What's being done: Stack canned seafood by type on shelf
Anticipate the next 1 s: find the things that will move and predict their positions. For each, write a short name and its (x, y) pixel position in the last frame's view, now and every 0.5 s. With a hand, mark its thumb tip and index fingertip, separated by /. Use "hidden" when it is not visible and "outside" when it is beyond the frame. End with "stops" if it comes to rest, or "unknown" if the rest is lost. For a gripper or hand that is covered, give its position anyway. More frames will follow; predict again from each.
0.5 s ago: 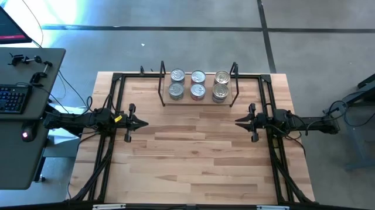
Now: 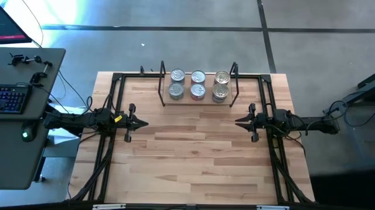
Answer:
large black panel: (345, 191) (338, 173) (332, 156)
hand on the left: outside (9, 143)/(17, 133) (13, 133)/(20, 123)

